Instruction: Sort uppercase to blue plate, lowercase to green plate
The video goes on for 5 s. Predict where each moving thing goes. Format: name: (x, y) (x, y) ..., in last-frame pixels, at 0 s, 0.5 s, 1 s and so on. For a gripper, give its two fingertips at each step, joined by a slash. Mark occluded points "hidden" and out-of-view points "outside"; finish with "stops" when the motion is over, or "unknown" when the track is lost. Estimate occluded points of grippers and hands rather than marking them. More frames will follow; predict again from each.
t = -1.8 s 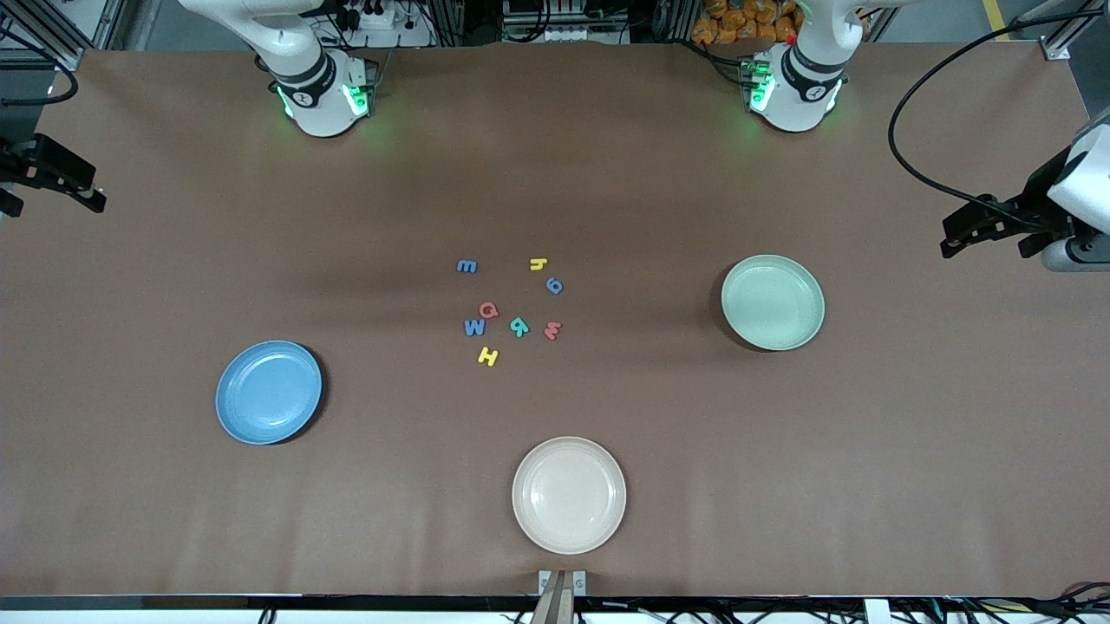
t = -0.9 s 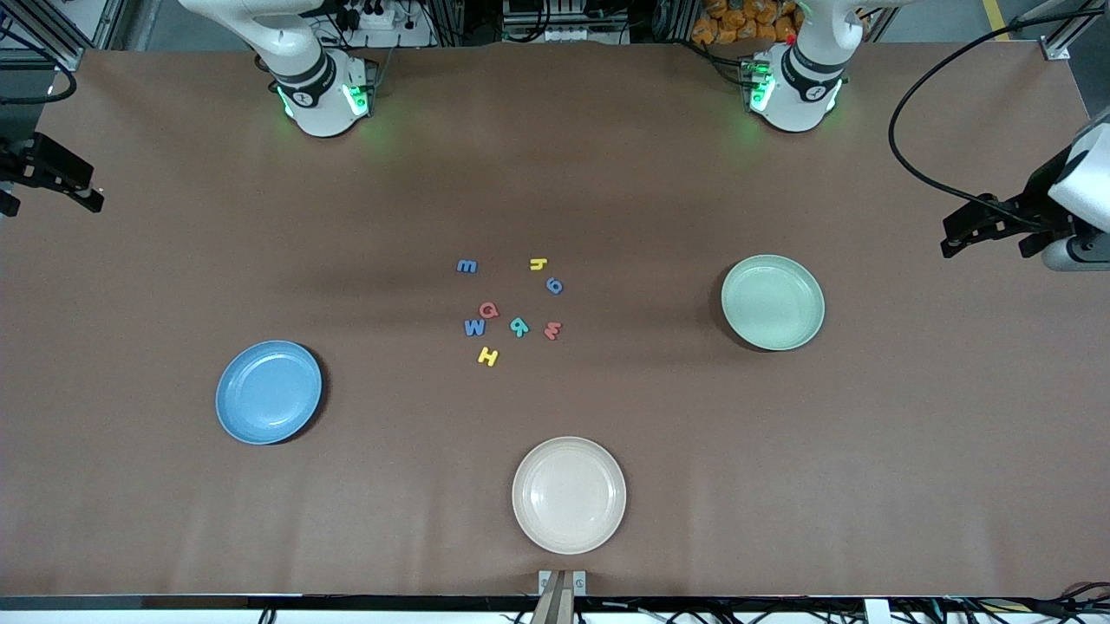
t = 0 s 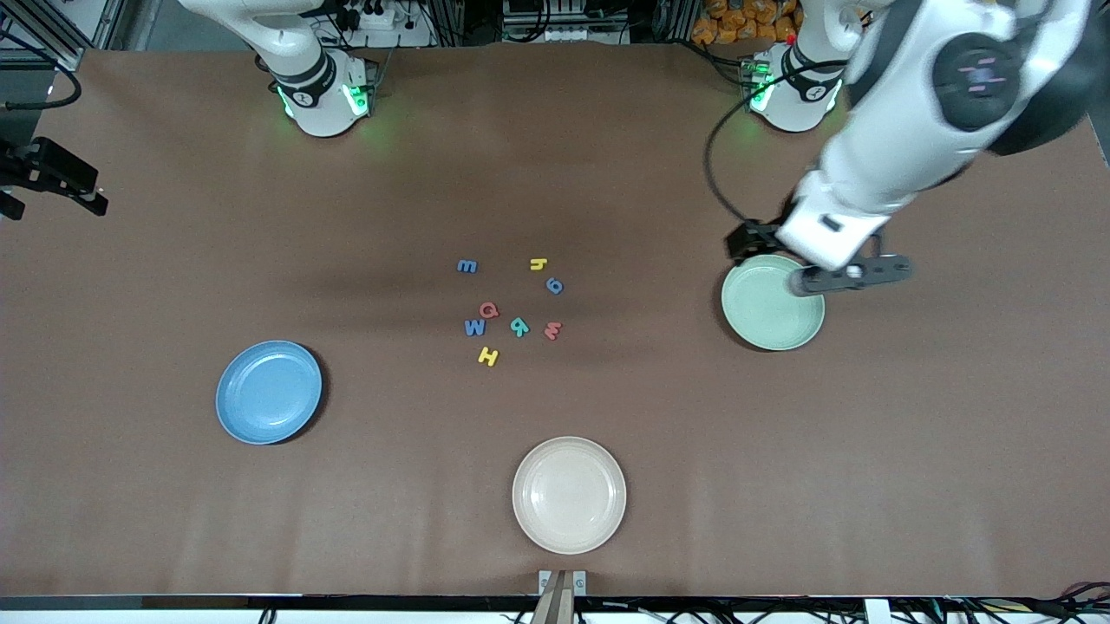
robot's left gripper: (737, 261)/(798, 253) (609, 283)/(662, 268) (574, 331)/(618, 309) (558, 358)/(596, 334) (546, 342)/(587, 326) (540, 340)/(581, 324) (535, 340)/(571, 321) (539, 347)/(572, 326) (532, 339)/(564, 318) (539, 339)/(565, 321) (543, 338)/(563, 324)
robot's right gripper: (28, 215)/(105, 211) (66, 252)/(136, 249) (119, 284)/(180, 282) (138, 295)/(195, 295) (181, 310)/(233, 315) (199, 308)/(247, 321) (226, 316)/(270, 334) (248, 322)/(291, 342) stops

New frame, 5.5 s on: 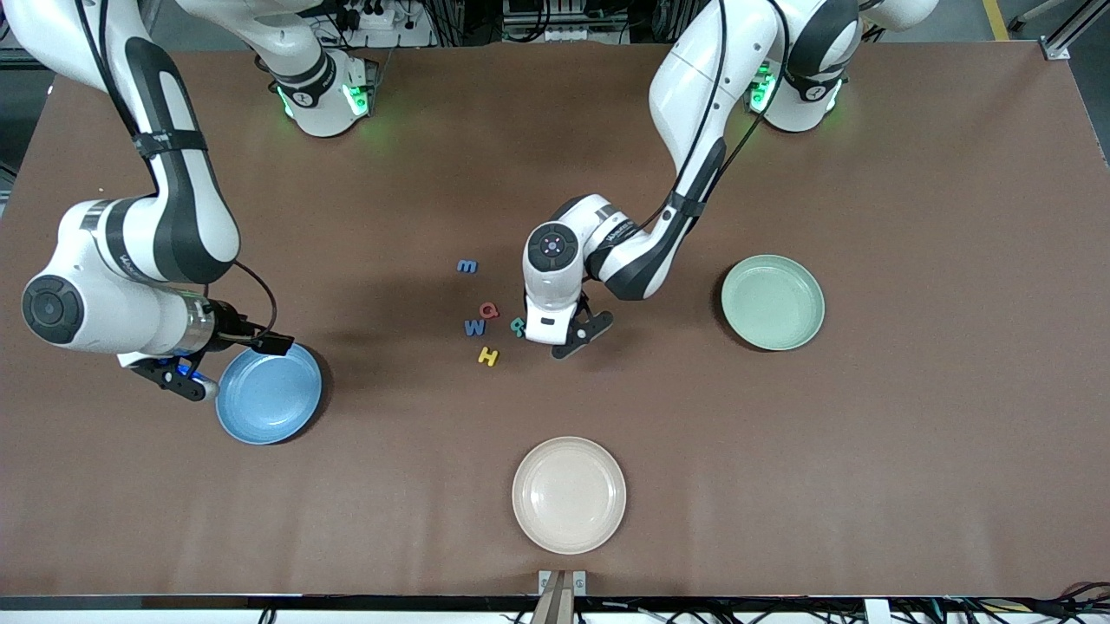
robot's left gripper: (546, 336)/(561, 325) (546, 335)/(561, 325) (546, 338)/(561, 327) (561, 341)/(578, 330) (623, 340)/(642, 329) (688, 344)/(707, 333) (739, 330)/(758, 321) (768, 316)/(785, 308) (775, 306)/(796, 297) (778, 311)/(807, 298) (743, 316)/(772, 297)
robot's right gripper: (246, 321)/(289, 341) (246, 322)/(290, 342) (259, 327)/(303, 346) (309, 335)/(354, 350) (393, 338)/(437, 347) (437, 331)/(481, 340) (447, 324)/(488, 332) (448, 322)/(490, 330) (462, 326)/(481, 330) (454, 333)/(472, 337) (380, 363)/(398, 367)

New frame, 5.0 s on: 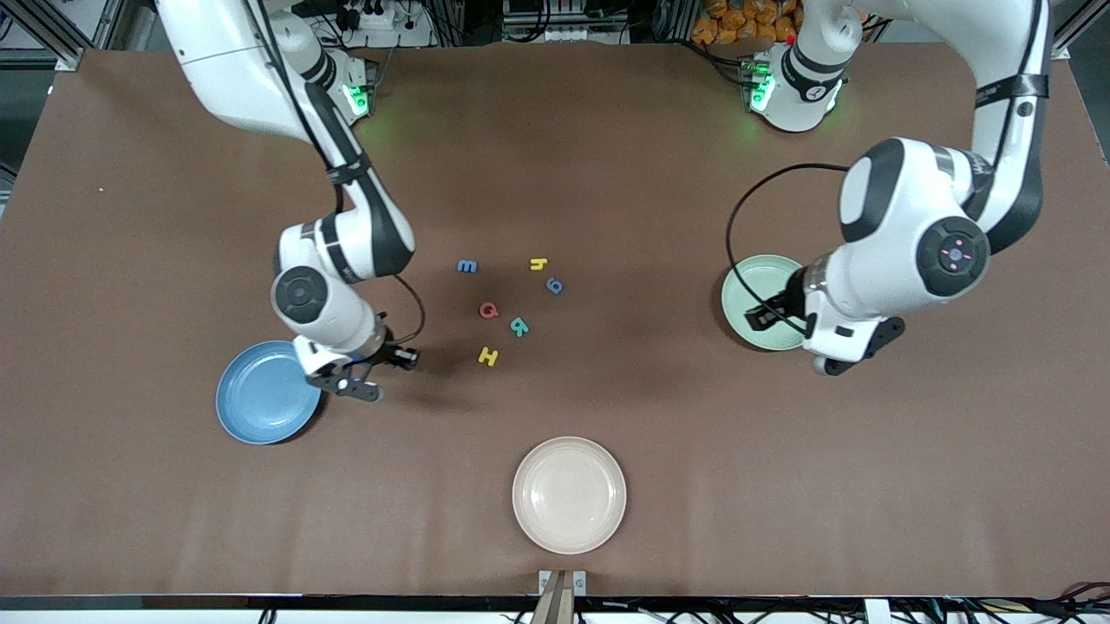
robot's left gripper: (749, 317)/(779, 298) (683, 303)/(710, 281) (599, 295)/(622, 275) (562, 301)/(582, 282) (546, 301)/(564, 282) (543, 306)/(560, 286) (545, 305)/(561, 285) (543, 302)/(559, 282) (543, 301)/(557, 283) (543, 294)/(551, 284) (545, 302)/(552, 293)
robot's right gripper: (387, 360)/(405, 365) (293, 378)/(313, 380) (244, 380)/(264, 381) (231, 380)/(269, 381) (224, 378)/(272, 379) stops

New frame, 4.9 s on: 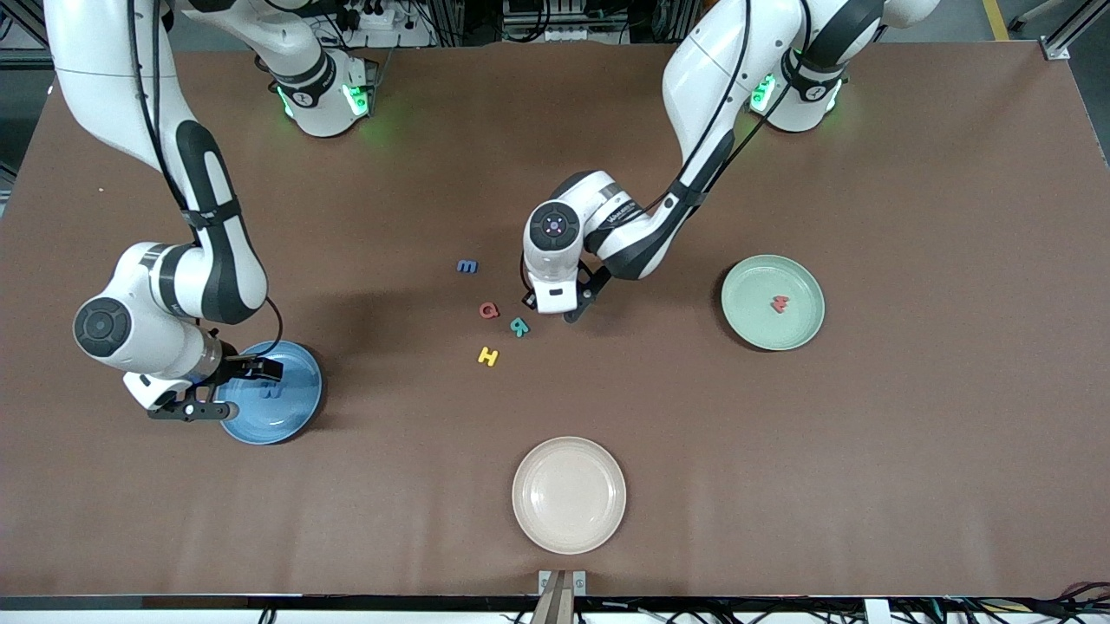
blue lowercase letter g: hidden hidden (599, 318) (720, 307) (756, 303) (772, 300) (759, 304) hidden hidden (756, 307) (756, 307)
robot's left gripper: (543, 296)/(551, 286) (554, 318)/(562, 308) (594, 329)/(604, 318) (721, 318)/(734, 309) (785, 310)/(797, 302) (768, 309)/(779, 301) (758, 309)/(774, 297) (741, 315)/(767, 294) (723, 318)/(750, 292) (641, 288)/(668, 266) (572, 302)/(593, 281)
robot's right gripper: (229, 377)/(276, 377) (250, 376)/(297, 377) (350, 360)/(397, 359) (438, 334)/(483, 325) (468, 323)/(510, 312) (468, 315)/(510, 306) (475, 314)/(509, 306) (484, 311)/(500, 308) (437, 333)/(454, 331) (324, 366)/(342, 364) (263, 372)/(291, 369)

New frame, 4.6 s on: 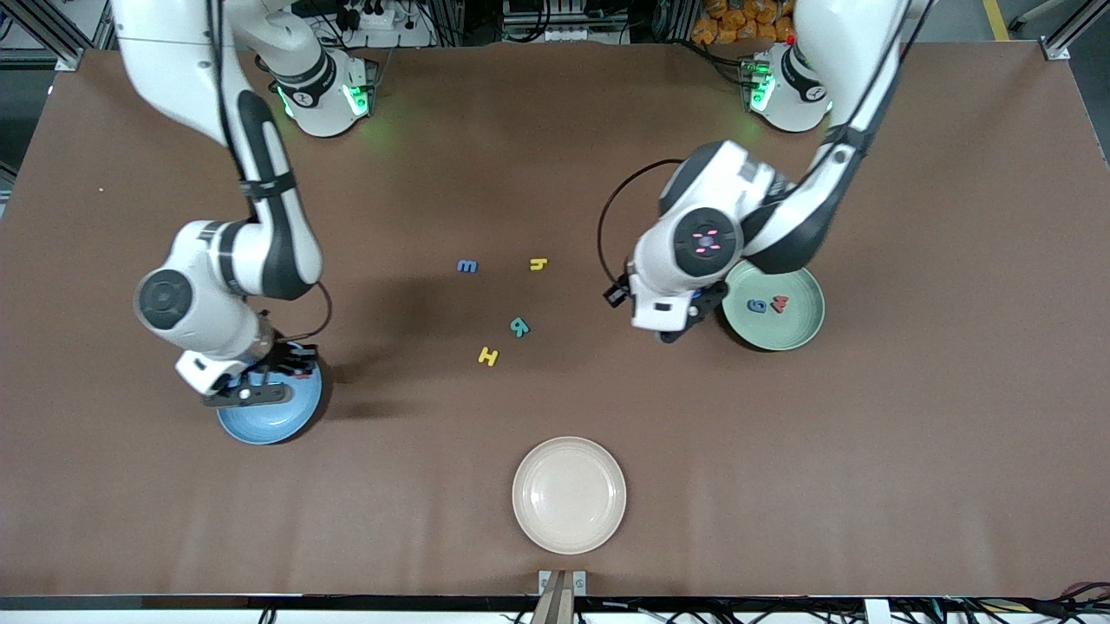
robot's left gripper: (619, 290)/(644, 268) (560, 304)/(580, 283) (541, 291)/(561, 272) (540, 288)/(558, 269) (530, 286)/(548, 267) (529, 283)/(546, 264) (526, 276)/(544, 256) stops
robot's right gripper: (294, 370)/(312, 369) (257, 371)/(294, 369) (247, 371)/(295, 368) stops

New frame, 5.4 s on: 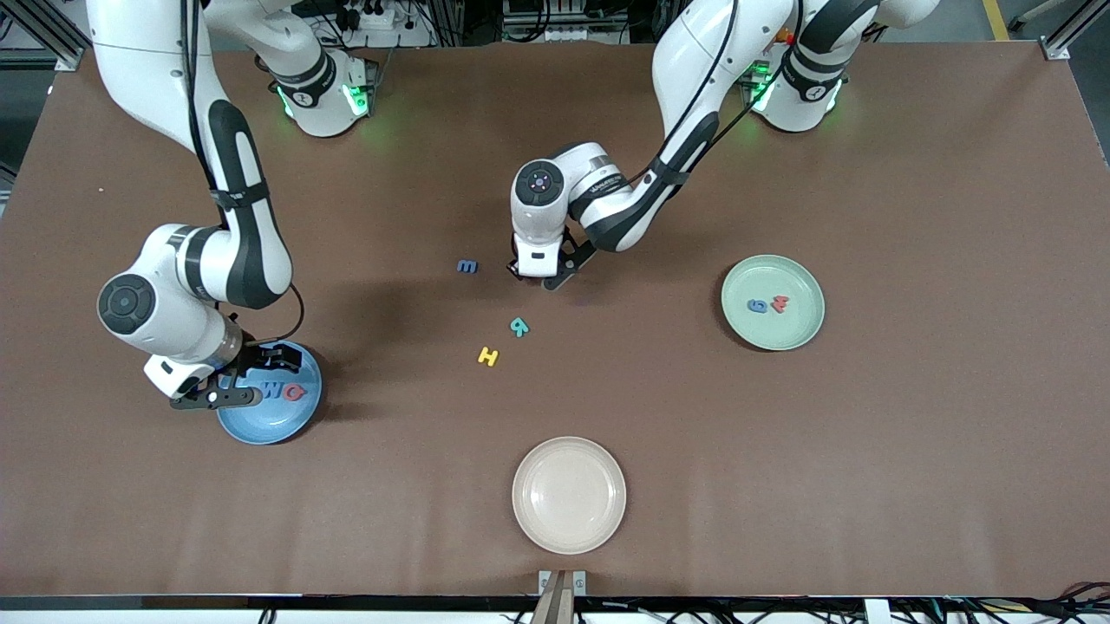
robot's left gripper: (526, 274)/(546, 256) (528, 272)/(542, 259) (529, 271)/(542, 260) (531, 279)/(544, 267) (553, 312)/(567, 298) (619, 345)/(634, 329) (724, 336)/(741, 320) (785, 320)/(802, 309) (766, 287)/(782, 278) (754, 286)/(782, 271) (753, 319)/(785, 295)
robot's right gripper: (246, 372)/(294, 368) (247, 372)/(295, 368) (246, 374)/(295, 369) (247, 375)/(295, 371) (273, 373)/(321, 374) (343, 376)/(389, 387) (431, 361)/(477, 367) (489, 337)/(533, 340) (498, 331)/(541, 338) (497, 323)/(534, 345) (499, 320)/(530, 350)

